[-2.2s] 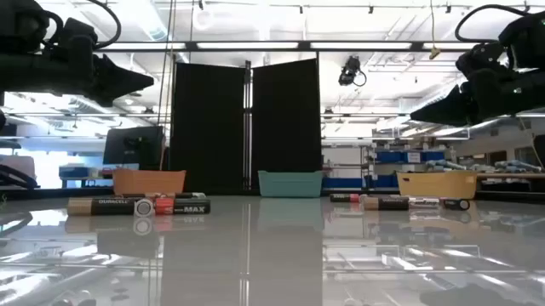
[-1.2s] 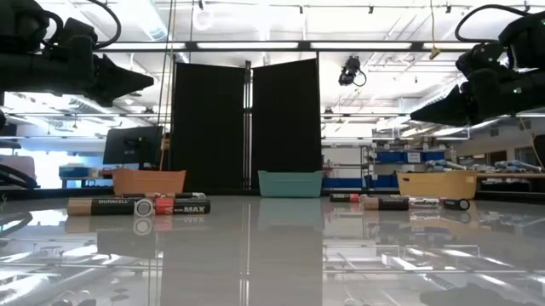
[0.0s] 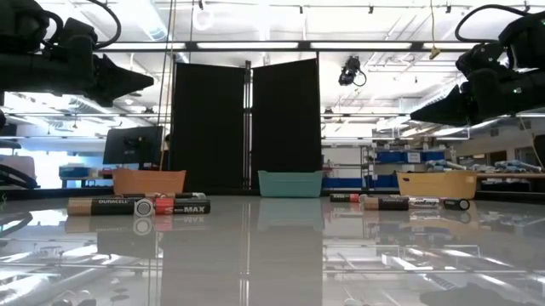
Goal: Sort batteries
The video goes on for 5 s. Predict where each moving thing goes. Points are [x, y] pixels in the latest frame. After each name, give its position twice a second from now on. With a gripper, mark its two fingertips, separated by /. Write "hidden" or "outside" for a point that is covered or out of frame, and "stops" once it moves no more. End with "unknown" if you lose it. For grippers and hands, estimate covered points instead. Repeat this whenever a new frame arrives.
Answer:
black and red battery: [345, 198] [345, 198] [345, 198] [345, 198] [345, 198] [345, 198] [345, 198] [345, 198] [345, 198] [345, 198] [334, 181]
robot's left gripper: [153, 83]/[153, 82] [153, 82]/[153, 82] [153, 83]/[153, 82] [153, 81]/[153, 81] [152, 70]/[152, 69] [154, 79]/[154, 78] [162, 94]/[162, 93] [166, 108]/[166, 107] [166, 114]/[166, 114] stops
robot's right gripper: [411, 119]/[411, 119] [411, 119]/[410, 119] [410, 59]/[409, 60] [372, 47]/[372, 47] [331, 74]/[331, 75] [320, 101]/[320, 101] [322, 153]/[322, 154] [330, 174]/[332, 175] [336, 192]/[338, 191] [336, 201]/[337, 199] [338, 200]/[338, 199]

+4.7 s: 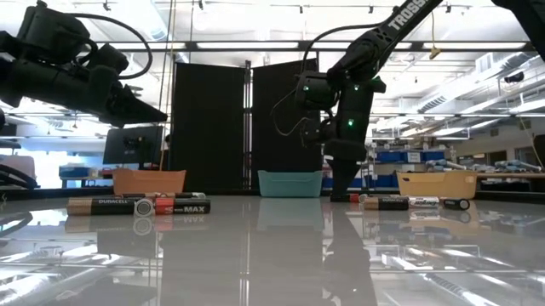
black and red battery: [345, 198] [326, 169] [310, 152] [298, 154] [291, 169] hidden hidden hidden hidden hidden hidden
robot's right gripper: [336, 201]/[337, 200] [339, 188]/[339, 187] [294, 129]/[294, 129] [287, 141]/[287, 140] [284, 171]/[284, 171] [286, 190]/[287, 190] [288, 192]/[289, 191] [286, 157]/[286, 157] [275, 138]/[275, 138] [247, 131]/[247, 131] [281, 115]/[281, 115]

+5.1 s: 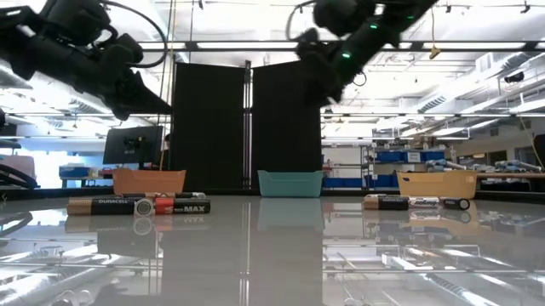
black and copper battery: [137, 197] [137, 197] [137, 197] [137, 197] [137, 197] [133, 185] [133, 169] [146, 171] [152, 184] [160, 175] [145, 171]
orange bin: [149, 183] [149, 183] [149, 183] [149, 183] [149, 183] [149, 183] [149, 183] [149, 183] [156, 173] [159, 180] [161, 179]
robot's left gripper: [171, 113]/[171, 112] [151, 141]/[151, 140] [134, 175]/[141, 168] [130, 195]/[137, 193] [130, 203]/[137, 203] [119, 198]/[119, 198] [142, 152]/[143, 152] [150, 162]/[151, 163] [150, 185]/[152, 185] [159, 176]/[160, 177] [139, 172]/[141, 173]
robot's right gripper: [296, 117]/[296, 117] [330, 130]/[330, 130] [335, 140]/[335, 140] [338, 148]/[338, 148] [335, 145]/[335, 145] stops

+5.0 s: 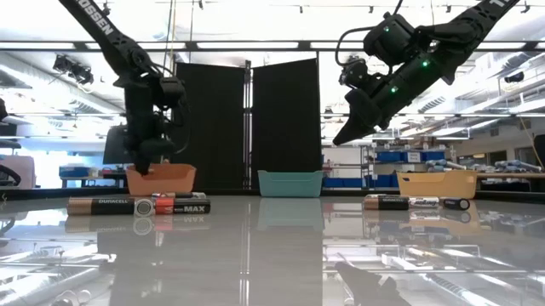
orange bin: [161, 179] [156, 180] [152, 182] [147, 183] stops
robot's left gripper: [139, 172]/[141, 173] [134, 173]/[135, 174] [148, 182]/[150, 183] [150, 188]/[153, 190] [147, 184]/[151, 187] [170, 144]/[172, 144] [197, 136]/[197, 136] [194, 148]/[194, 148] [195, 147]/[195, 147] [199, 142]/[199, 142] [198, 143]/[198, 143]
robot's right gripper: [334, 144]/[334, 144] [334, 144]/[334, 144] [334, 143]/[334, 143] [334, 143]/[334, 143] [334, 143]/[334, 143] [334, 143]/[334, 143] [330, 135]/[331, 135] [388, 142]/[386, 143] [411, 159]/[405, 162] [423, 205]/[415, 201] [416, 206]/[414, 205]

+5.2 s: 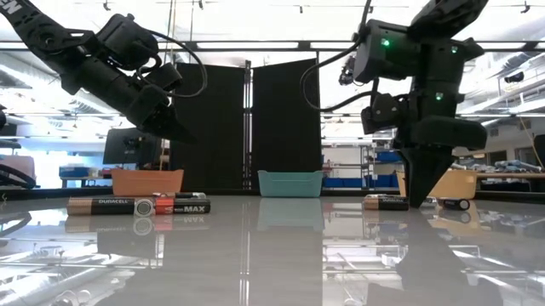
silver and black battery: [417, 202] [403, 167] [401, 128] [413, 145] [424, 163] hidden hidden hidden hidden hidden hidden
robot's right gripper: [418, 206]/[415, 205] [401, 166]/[399, 167] [401, 131]/[402, 130] [415, 157]/[417, 156] [422, 166]/[425, 165] [422, 177]/[424, 176] [414, 185]/[417, 184] [414, 186]/[417, 184] [413, 186]/[417, 184] [415, 183]/[420, 181] [406, 144]/[406, 144]

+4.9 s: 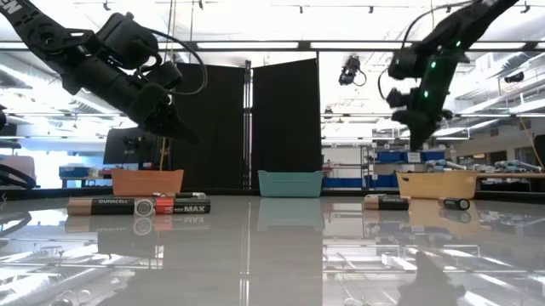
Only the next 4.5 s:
black and copper battery: [104, 207] [104, 207] [104, 207] [104, 207] [104, 207] [104, 207] [103, 207] [109, 196] [125, 167] [141, 137]
robot's left gripper: [200, 140]/[200, 140] [207, 122]/[206, 122] [187, 96]/[186, 94] [135, 98]/[134, 95] [114, 155]/[112, 149] [105, 187]/[99, 180] [102, 214]/[96, 212] [83, 213]/[81, 212] [103, 136]/[102, 136] [145, 113]/[146, 114]
robot's right gripper: [411, 151]/[412, 151] [389, 133]/[389, 133] [372, 127]/[372, 127] [371, 127]/[371, 127] [369, 131]/[370, 131] stops

